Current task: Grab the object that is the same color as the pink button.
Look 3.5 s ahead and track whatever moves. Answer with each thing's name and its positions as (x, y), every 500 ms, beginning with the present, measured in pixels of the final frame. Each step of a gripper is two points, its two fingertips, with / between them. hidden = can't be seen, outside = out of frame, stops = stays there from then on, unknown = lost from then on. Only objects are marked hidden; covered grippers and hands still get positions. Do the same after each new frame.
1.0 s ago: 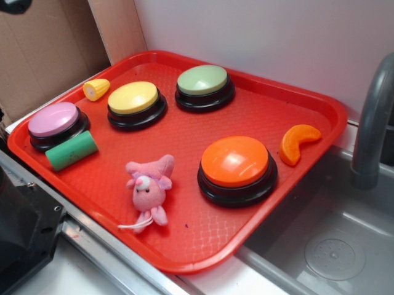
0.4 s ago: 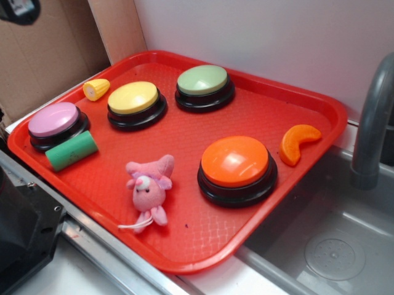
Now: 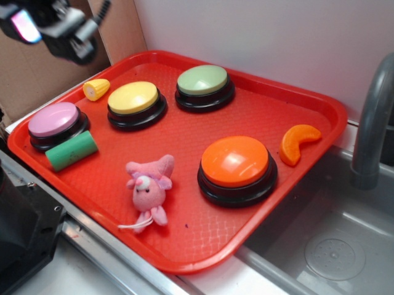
pink plush bunny: (150, 189) (148, 190) (147, 191) (144, 192) (139, 192) (135, 185) (126, 146) (112, 67)
robot's right gripper: (42, 43)/(82, 56) (120, 116)/(160, 132) (142, 160)/(180, 180) (148, 179)/(188, 201) (137, 185)/(174, 202) (139, 187)/(164, 199) (128, 137)/(145, 142) (116, 55)/(125, 57)

